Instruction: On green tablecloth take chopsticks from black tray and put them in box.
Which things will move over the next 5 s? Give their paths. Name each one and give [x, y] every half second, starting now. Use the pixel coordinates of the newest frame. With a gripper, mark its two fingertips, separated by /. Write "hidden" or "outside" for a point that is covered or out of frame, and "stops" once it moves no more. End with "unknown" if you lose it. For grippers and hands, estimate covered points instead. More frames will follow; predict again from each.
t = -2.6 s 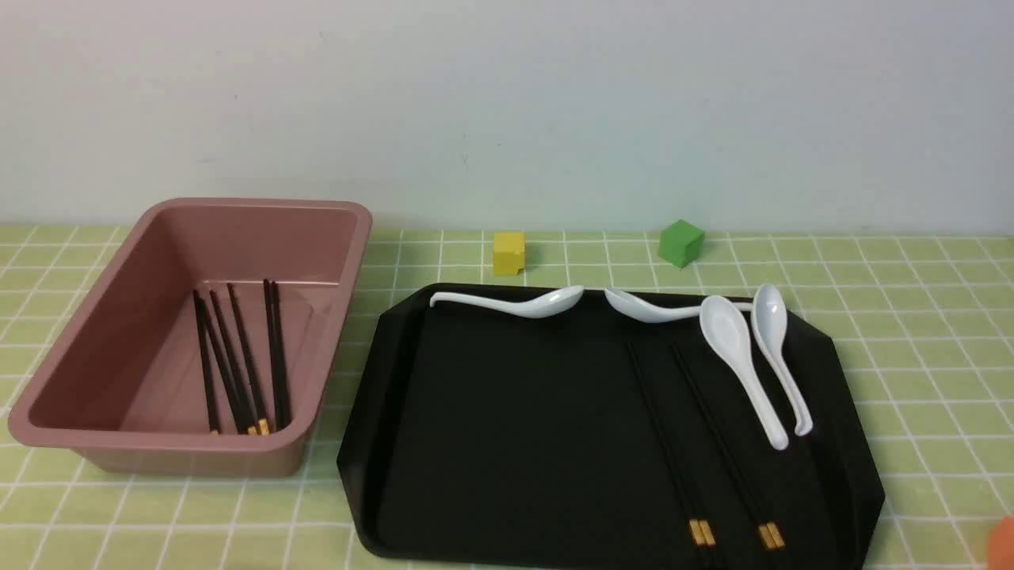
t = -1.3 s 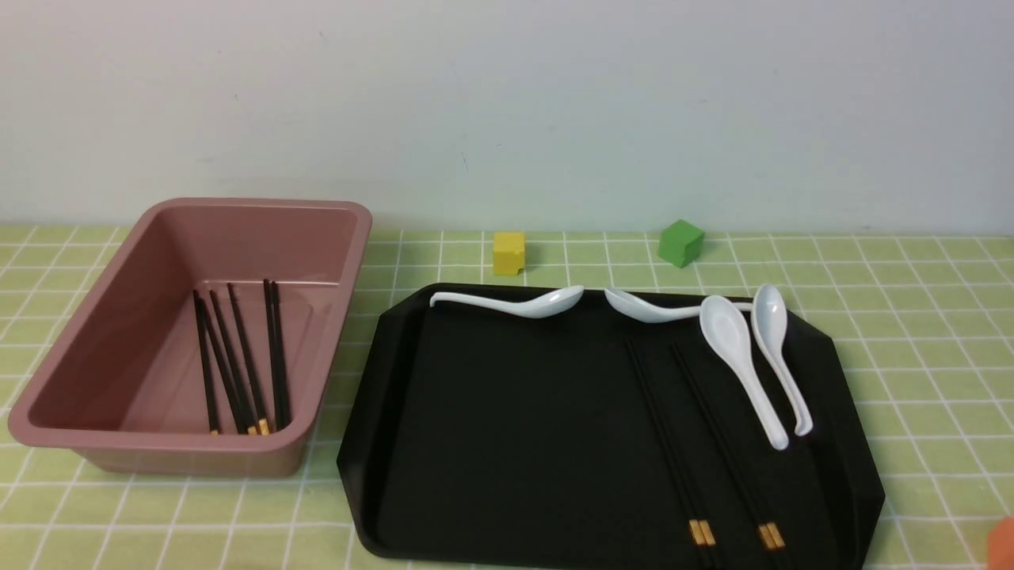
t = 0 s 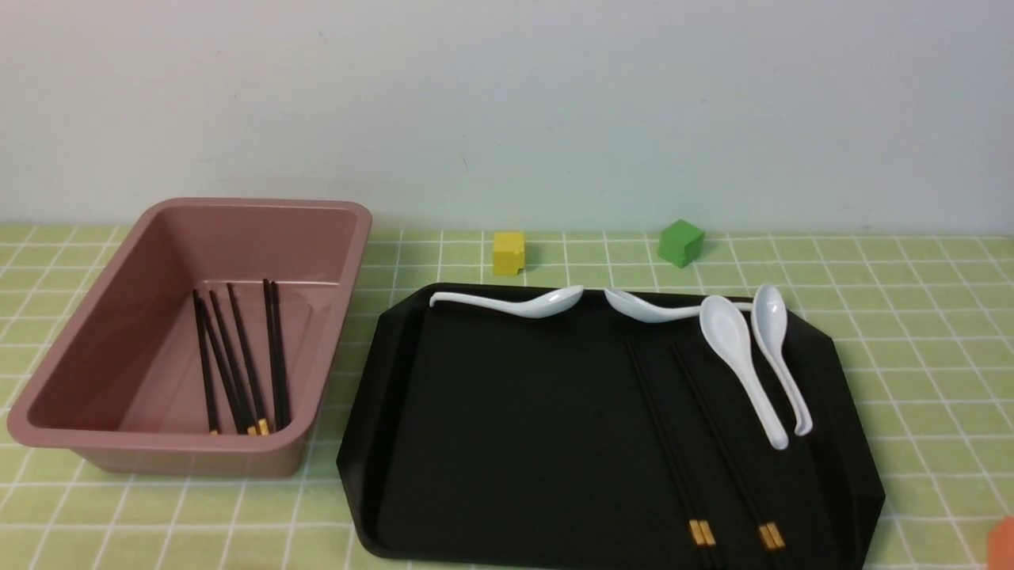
black chopstick with gold band: [665, 450] [665, 450] [665, 450] [663, 450] [661, 450] [661, 450] [664, 450] [613, 399] [462, 277] [224, 256] [203, 358]
black chopstick with gold band: [673, 450] [673, 450] [673, 450] [694, 449] [715, 448] [710, 450] [692, 450] [622, 399] [467, 277] [244, 258] [285, 367]
black chopstick with gold band: [732, 453] [732, 453] [732, 453] [734, 453] [735, 453] [751, 453] stops
robot's right gripper: outside [741, 534]/[743, 534] [656, 472]/[674, 467] [649, 490]/[710, 471] [659, 485]/[725, 468] [663, 500]/[728, 484] [657, 505]/[720, 491] [678, 503]/[695, 500] [445, 324]/[462, 326] [227, 326]/[252, 326] [338, 280]/[339, 280]

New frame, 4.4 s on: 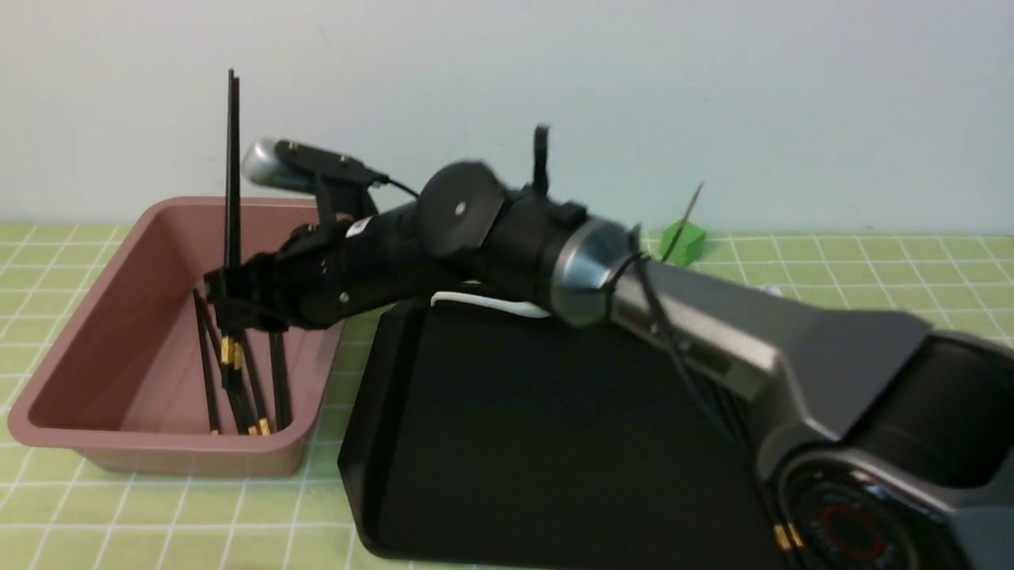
black chopstick with gold band: [228, 236] [207, 338] [198, 358] stops
black chopstick with gold band: [236, 236] [277, 345] [285, 367] stops
robot's right gripper: [225, 313]/[245, 313] [280, 316]/[292, 314] [659, 15]/[659, 15] [962, 374]/[963, 373] [947, 467]/[950, 465] [948, 470]/[951, 466] outside outside stops

